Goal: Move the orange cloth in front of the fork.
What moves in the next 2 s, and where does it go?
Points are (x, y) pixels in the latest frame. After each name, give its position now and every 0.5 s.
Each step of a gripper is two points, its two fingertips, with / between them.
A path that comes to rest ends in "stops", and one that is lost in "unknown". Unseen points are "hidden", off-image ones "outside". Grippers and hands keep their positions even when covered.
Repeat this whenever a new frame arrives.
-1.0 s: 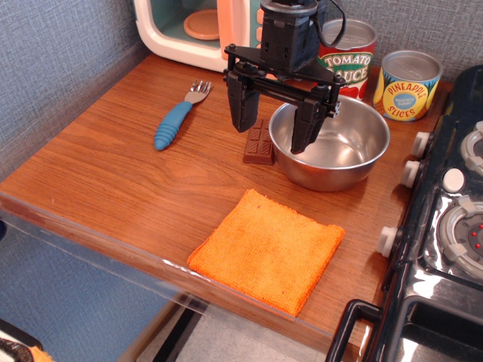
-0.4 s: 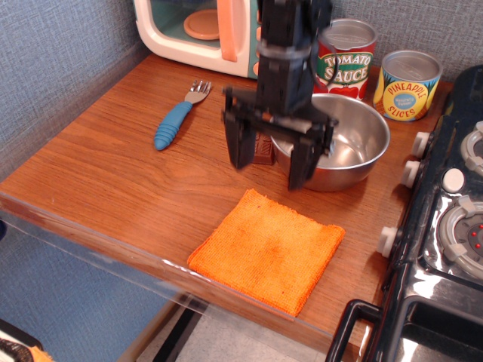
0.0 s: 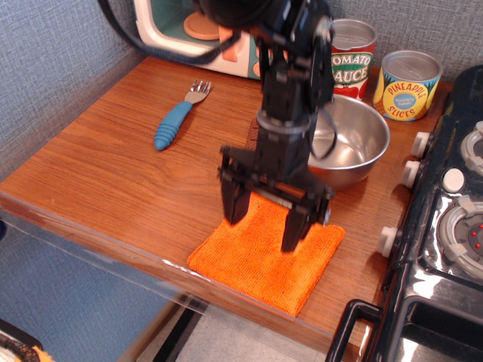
orange cloth: (266, 251) (266, 251) (237, 236) (170, 207) (129, 193)
black robot gripper: (233, 222)/(288, 250) (242, 240)/(295, 268) (215, 233)/(264, 257) (148, 204)/(193, 223) (112, 181)/(154, 199)

